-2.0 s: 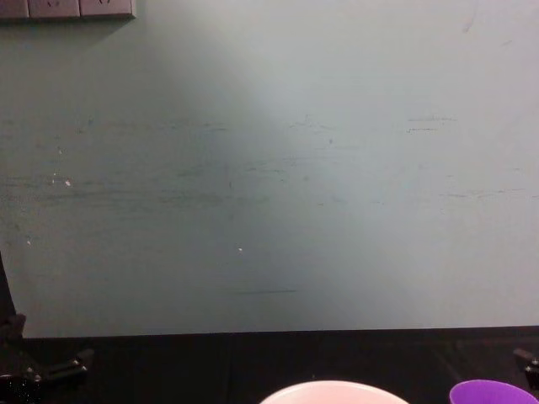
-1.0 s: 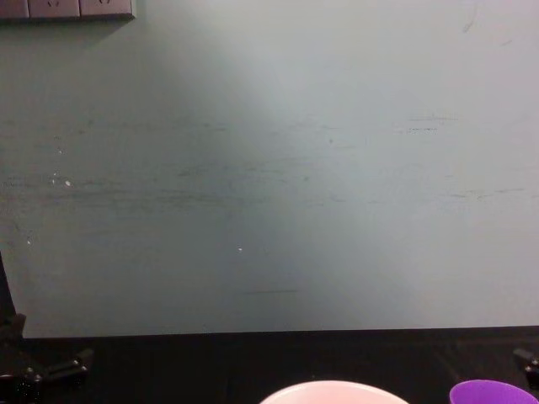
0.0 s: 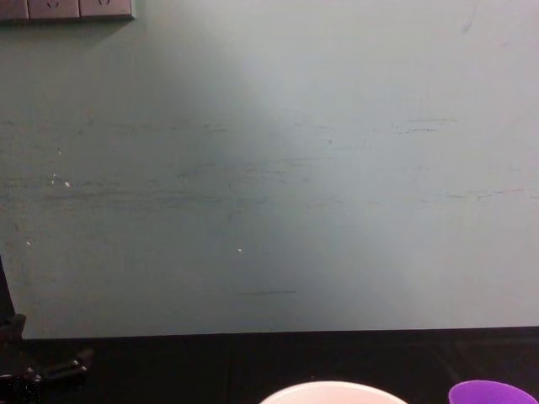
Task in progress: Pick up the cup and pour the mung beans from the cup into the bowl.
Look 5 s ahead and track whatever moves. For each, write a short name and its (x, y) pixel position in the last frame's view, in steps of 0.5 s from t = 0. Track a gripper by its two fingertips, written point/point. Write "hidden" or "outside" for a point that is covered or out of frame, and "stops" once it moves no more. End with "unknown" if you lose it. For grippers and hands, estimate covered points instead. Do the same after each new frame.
purple plastic cup: (493, 394) (493, 394) (493, 394) (493, 394) (493, 394) (493, 394) (492, 394) (490, 394) (493, 391) (508, 362) (515, 296)
right gripper: outside outside outside (508, 384)/(518, 402) (507, 386)/(511, 402) outside outside outside outside (518, 324)/(501, 355) (523, 257)/(507, 281)

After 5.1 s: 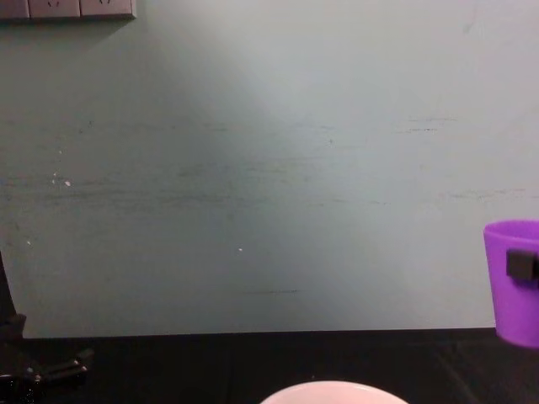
purple plastic cup: (515, 282) (517, 263) (518, 249) stops
right gripper: (524, 241)/(509, 263) (528, 223)/(513, 242) (531, 210)/(517, 227) stops

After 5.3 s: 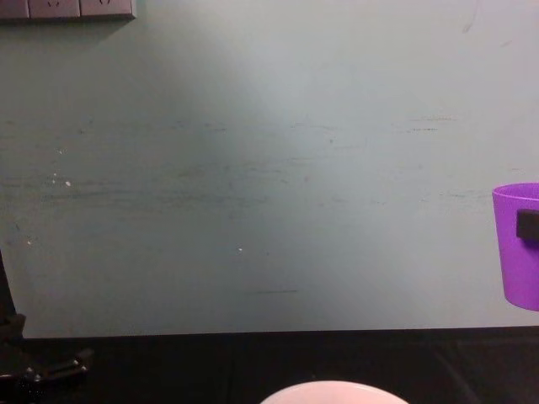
purple plastic cup: (519, 246) (519, 246) (519, 246) (519, 246) (519, 246) (519, 246) (512, 249) (476, 267) (448, 288) (435, 307) (425, 319)
right gripper: (532, 206)/(519, 223) (532, 206)/(519, 223) (532, 206)/(519, 223) (532, 206)/(519, 223) (532, 206)/(519, 223) (532, 206)/(519, 223) (524, 209)/(508, 230) (483, 226)/(457, 263) (449, 246)/(421, 304) (431, 263)/(410, 336) (418, 274)/(404, 356)

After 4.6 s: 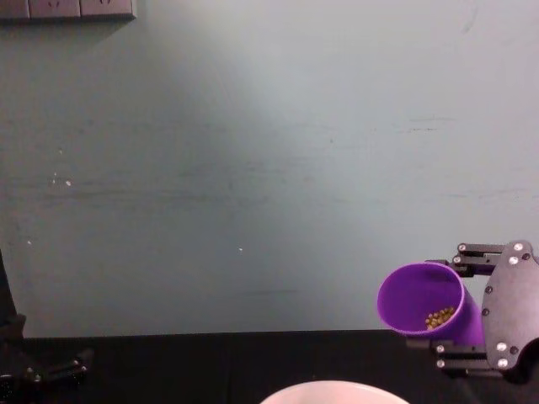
purple plastic cup: (432, 310) (424, 322) (418, 331) (410, 335) (410, 341) (409, 347) (405, 347) (402, 337) (400, 328) (401, 322) (400, 313)
mung beans: (441, 320) (435, 330) (429, 340) (420, 342) (420, 348) (412, 359) (405, 363) (396, 362) (390, 362) hidden hidden
right gripper: (428, 266)/(408, 342) (416, 276)/(403, 359) (408, 287)/(398, 372) (395, 291)/(394, 378) (392, 299)/(400, 383) (388, 306)/(404, 386) (383, 307)/(404, 385) (376, 304)/(404, 379) (370, 302)/(405, 373) (368, 301)/(406, 368) (366, 299)/(407, 363)

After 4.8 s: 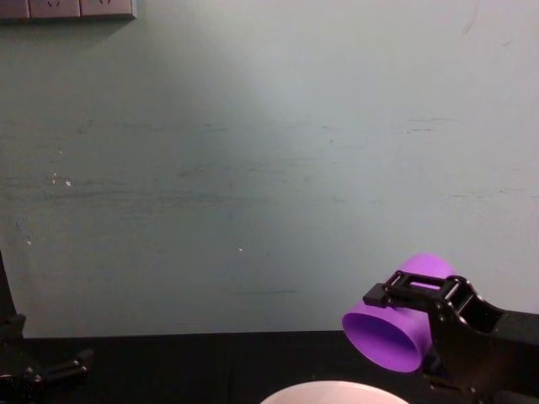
purple plastic cup: (399, 315) (402, 311) (418, 296) (467, 258) (510, 311) (520, 355) (519, 369) (518, 384) (519, 388) (520, 391) (520, 392)
right gripper: (365, 300)/(406, 364) (366, 299)/(409, 361) (398, 257)/(414, 335) (467, 215)/(441, 291) (515, 276)/(496, 318) (536, 332)/(521, 369) outside outside outside outside outside

